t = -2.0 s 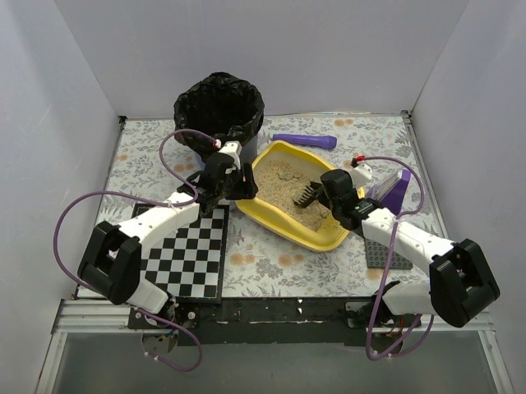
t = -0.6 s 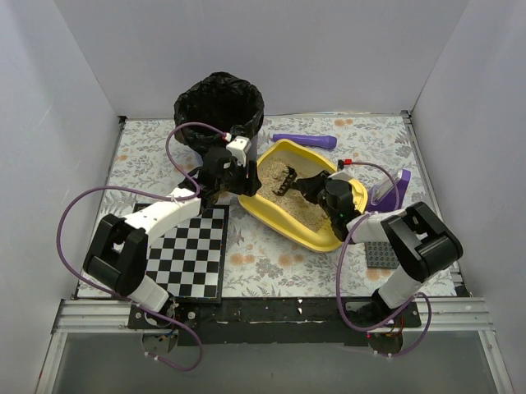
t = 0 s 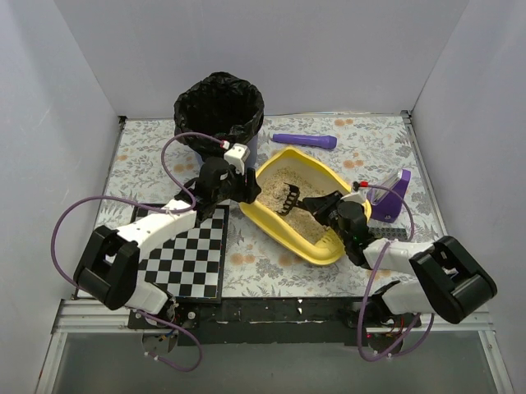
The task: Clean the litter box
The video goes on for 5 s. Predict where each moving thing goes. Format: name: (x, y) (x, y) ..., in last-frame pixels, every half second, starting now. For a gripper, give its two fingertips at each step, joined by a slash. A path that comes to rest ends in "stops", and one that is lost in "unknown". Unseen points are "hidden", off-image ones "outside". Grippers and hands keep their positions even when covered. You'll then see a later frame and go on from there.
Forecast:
yellow litter box: (304, 204) (299, 213) stops
black slotted litter scoop: (298, 202) (306, 198) (313, 192) (314, 191) (313, 190) (313, 186) (315, 181) (309, 189) (300, 205) (300, 209) (300, 201)
beige litter clumps: (279, 193) (288, 188) (295, 182) (297, 181) (297, 180) (299, 177) (303, 176) (298, 187) (292, 203) (293, 208) (295, 202)
robot's left gripper: (248, 186)/(260, 190) (248, 187)/(259, 192) (249, 179)/(258, 185) (247, 169)/(265, 185) (243, 177)/(261, 184) (238, 194)/(255, 195) (238, 196)/(255, 197) (237, 197)/(255, 197) (236, 199)/(254, 198) stops
robot's right gripper: (305, 199)/(307, 200) (322, 196)/(324, 198) (332, 198)/(332, 199) (335, 195)/(335, 197) (337, 201)/(337, 203) (335, 194)/(334, 195) (341, 191)/(339, 191) (330, 196)/(328, 198) (322, 213)/(321, 215) (321, 217)/(320, 220) (327, 206)/(327, 208)

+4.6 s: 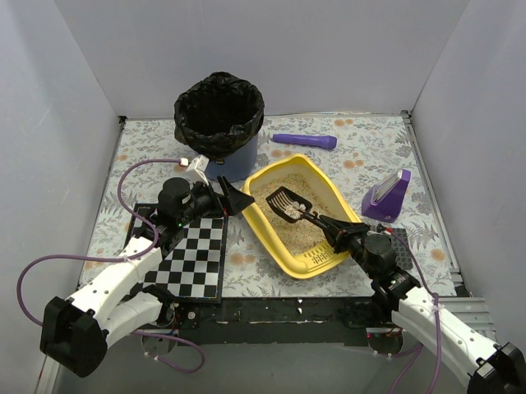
black slotted litter scoop: (300, 210) (300, 199) (303, 193) (308, 193) (310, 192) (311, 190) (314, 190) (307, 179) (285, 144) (261, 110) (234, 108)
beige litter clumps: (293, 209) (296, 201) (299, 196) (301, 195) (298, 193) (295, 190) (296, 190) (289, 179) (265, 145) (241, 113) (219, 115)
robot's left gripper: (235, 201)/(254, 198) (236, 202)/(254, 199) (236, 202)/(255, 199) (236, 205)/(255, 202) (239, 205)/(257, 202) (241, 204)/(259, 201) (234, 208)/(254, 203) (225, 210)/(247, 201) (219, 207)/(241, 197) stops
robot's right gripper: (321, 217)/(320, 219) (326, 204)/(326, 206) (328, 195)/(328, 196) (330, 197)/(331, 198) (333, 198)/(334, 199) (333, 195)/(334, 197) (333, 201)/(334, 202) (333, 187)/(333, 189) (313, 150)/(313, 152) (287, 112)/(287, 115) (245, 102)/(247, 101)

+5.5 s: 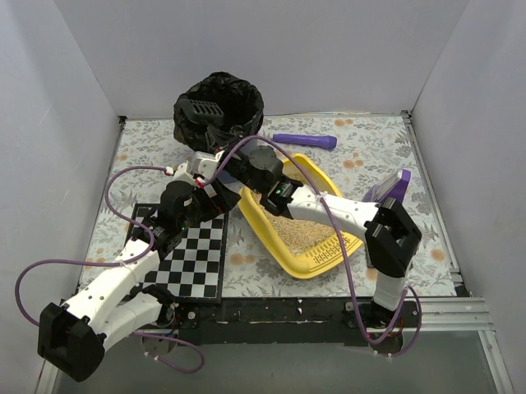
yellow litter box: (301, 216) (301, 216) (301, 216) (297, 218) (292, 220) (291, 222) (290, 224) stops
black slotted litter scoop: (209, 121) (268, 121) (305, 171) (310, 203) (305, 209) (286, 210) (272, 212) (273, 213) (277, 214) (282, 216) (267, 234)
robot's left gripper: (217, 205)/(239, 195) (218, 205)/(240, 196) (245, 211)/(268, 203) (255, 199)/(267, 198) (262, 181)/(270, 182) (262, 182)/(269, 182) (260, 185)/(266, 185) stops
robot's right gripper: (209, 129)/(210, 126) (266, 102)/(270, 101) (320, 180)/(323, 179) (324, 200)/(327, 200) (322, 205)/(325, 205) (290, 205)/(293, 205) (281, 198)/(284, 199) (291, 193)/(294, 193) (283, 217)/(286, 217) (291, 200)/(294, 200) (265, 227)/(267, 225)

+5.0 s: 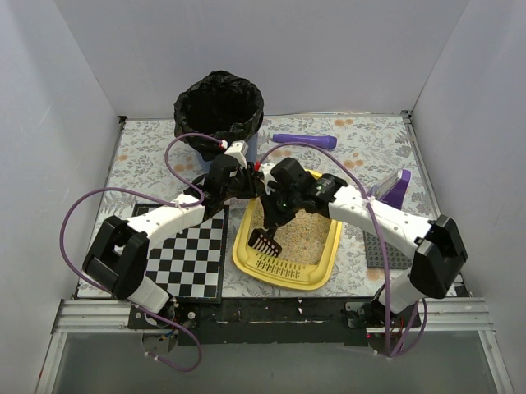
black slotted litter scoop: (266, 236) (286, 219) (278, 211) (266, 237) (280, 208) (269, 227) (272, 226) (275, 217) (264, 232) (276, 221) (294, 211)
robot's right gripper: (265, 226)/(267, 225) (287, 203)/(290, 201) (277, 200)/(280, 198) (260, 227)/(262, 225) (279, 187)/(282, 186) (274, 200)/(277, 198) (259, 221)/(261, 220) (280, 184)/(283, 182) (259, 225)/(260, 224) (270, 208)/(272, 207) (290, 183)/(293, 182)

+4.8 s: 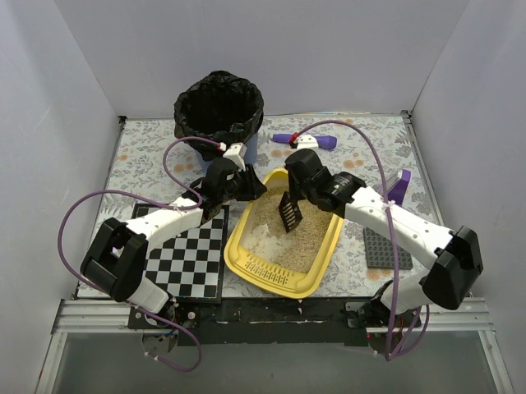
black slotted litter scoop: (291, 206) (298, 217) (304, 228) (310, 238) (294, 236) (279, 234) (275, 231) (276, 231) stops
robot's left gripper: (260, 189)/(266, 189) (258, 190)/(264, 189) (245, 203)/(252, 200) (244, 204)/(251, 200) (243, 206)/(249, 202) (244, 207)/(250, 203) (243, 207)/(249, 203) (243, 207)/(249, 203) (237, 212)/(251, 204) (231, 213)/(255, 200) (230, 213)/(255, 200)
robot's right gripper: (291, 187)/(294, 186) (302, 188)/(305, 188) (319, 200)/(322, 200) (318, 216)/(321, 217) (307, 229)/(309, 231) (295, 226)/(297, 228) (299, 221)/(301, 223) stops

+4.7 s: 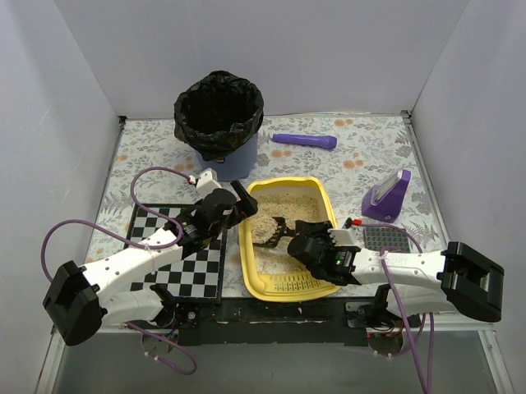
black slotted litter scoop: (279, 230) (279, 226) (279, 223) (281, 217) (287, 213) (297, 217) (301, 219) (301, 220) stops
robot's right gripper: (299, 221)/(300, 223) (298, 217)/(299, 220) (299, 214)/(300, 216) (302, 209)/(303, 211) (311, 204)/(311, 206) (328, 210)/(329, 212) (331, 213)/(331, 215) (332, 213)/(332, 215) (330, 214)/(331, 216) (331, 214)/(332, 216) (334, 218)/(334, 220)

